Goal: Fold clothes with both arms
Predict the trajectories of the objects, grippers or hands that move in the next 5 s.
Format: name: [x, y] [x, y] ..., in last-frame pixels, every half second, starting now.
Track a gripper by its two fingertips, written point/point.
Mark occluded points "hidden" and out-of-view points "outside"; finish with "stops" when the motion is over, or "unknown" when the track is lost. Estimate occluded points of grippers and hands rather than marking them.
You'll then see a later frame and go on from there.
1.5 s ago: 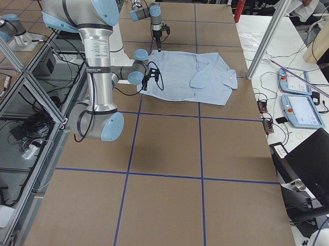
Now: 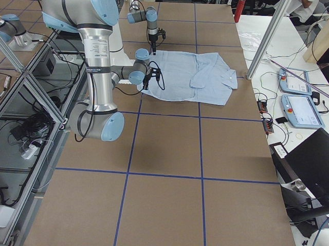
light blue shirt: [189, 77] [190, 77] [190, 77] [190, 76] [194, 76] [200, 75] [206, 75] [208, 76] stops
robot's left gripper: [154, 51]/[154, 55] [154, 52]/[154, 55] [154, 53]/[154, 53] [155, 50]/[155, 50] [162, 45]/[162, 45] [176, 39]/[176, 39] [190, 38]/[190, 38] [206, 42]/[206, 42] [216, 47]/[216, 47] stops
robot's right gripper: [147, 89]/[147, 89] [147, 90]/[147, 90] [147, 89]/[147, 89] [151, 87]/[151, 87] [161, 82]/[161, 82] [179, 77]/[179, 77] [201, 80]/[201, 80] [215, 83]/[215, 83] [219, 90]/[219, 90] stops

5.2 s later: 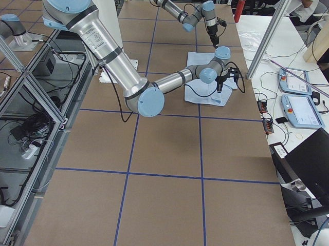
light blue shirt: [209, 79] [209, 79] [209, 79] [209, 79] [209, 79] [209, 79] [205, 81] [190, 87] [173, 92] [166, 93] [166, 93]
robot's left gripper: [215, 47]/[216, 49] [212, 44]/[216, 47] [212, 43]/[216, 46] [212, 43]/[216, 46] [212, 43]/[216, 46] [212, 43]/[215, 46] [212, 43]/[215, 46] [210, 42]/[214, 44] [209, 40]/[212, 43] [202, 45]/[205, 47] [188, 54]/[191, 57]
robot's right gripper: [219, 89]/[219, 93] [209, 87]/[208, 97] [191, 91]/[190, 102] [189, 94]/[188, 102] [189, 97]/[188, 103] [188, 100]/[188, 102] [182, 99]/[182, 99] [155, 98]/[155, 98] [126, 85]/[126, 86] [135, 73]/[133, 80] [156, 65]/[153, 77]

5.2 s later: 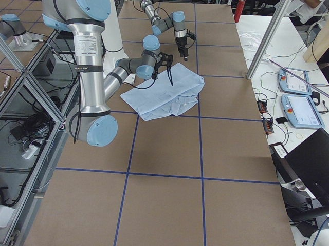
light blue shirt: [166, 93] [166, 93] [166, 93] [166, 93] [170, 90] [179, 85] [189, 80] stops
robot's left gripper: [182, 58]/[186, 61] [176, 62]/[179, 67] [175, 64]/[178, 67] [176, 65]/[178, 67] [181, 64]/[181, 64] [199, 57]/[200, 57] [218, 61]/[218, 61] [221, 56]/[222, 58] [214, 41]/[218, 45] [199, 36]/[201, 40] [194, 36]/[195, 40]
robot's right gripper: [159, 66]/[156, 78] [161, 67]/[158, 79] [161, 67]/[158, 79] [162, 68]/[159, 80] [163, 68]/[160, 80] [167, 70]/[163, 82] [168, 72]/[165, 84] [170, 74]/[167, 86] [171, 73]/[169, 85] [164, 74]/[164, 83] [159, 73]/[160, 81]

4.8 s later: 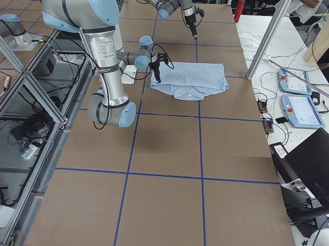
robot's left gripper: [194, 36]/[196, 40] [193, 36]/[195, 40] [193, 37]/[195, 41] [193, 38]/[195, 42] [191, 41]/[192, 45] [190, 42]/[191, 46] [190, 43]/[191, 47] [180, 49]/[182, 52] [162, 58]/[165, 62] [159, 60]/[162, 64] [157, 61]/[159, 65]
robot's right gripper: [159, 74]/[160, 82] [158, 74]/[160, 82] [157, 77]/[159, 84] [157, 78]/[159, 85] [158, 81]/[161, 89] [155, 92]/[158, 99] [158, 86]/[160, 94] [160, 77]/[161, 86] [159, 72]/[159, 82] stops

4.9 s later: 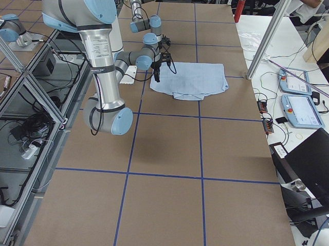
robot's right gripper: [159, 72]/[158, 82] [159, 72]/[159, 82] [159, 72]/[159, 82] [159, 72]/[158, 82] [158, 72]/[153, 81] [159, 76]/[152, 83] [157, 80]/[149, 86] [156, 81]/[148, 87] stops

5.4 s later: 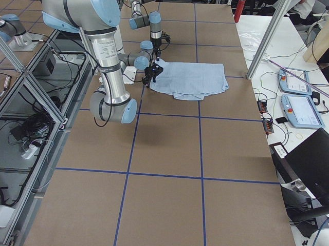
light blue shirt: [189, 80] [190, 80] [190, 79] [190, 79] [187, 76] [184, 76] [181, 76] [179, 76] [182, 77] [183, 78] [184, 78]
robot's left gripper: [158, 61]/[158, 61] [159, 61]/[159, 61] [159, 61]/[159, 61] [160, 59]/[160, 59] [156, 50]/[156, 50] [147, 42]/[147, 42] [157, 44]/[157, 44] [179, 47]/[179, 47] [190, 52]/[190, 52] [194, 57]/[194, 57] [195, 57]/[195, 57]
robot's right gripper: [154, 82]/[148, 87] [154, 83]/[149, 87] [154, 85]/[154, 85] [156, 78]/[156, 78] [154, 70]/[154, 70] [143, 60]/[143, 60] [151, 64]/[151, 64] [172, 66]/[172, 66] [187, 75]/[187, 75] [193, 77]/[193, 77] [195, 78]/[195, 78]

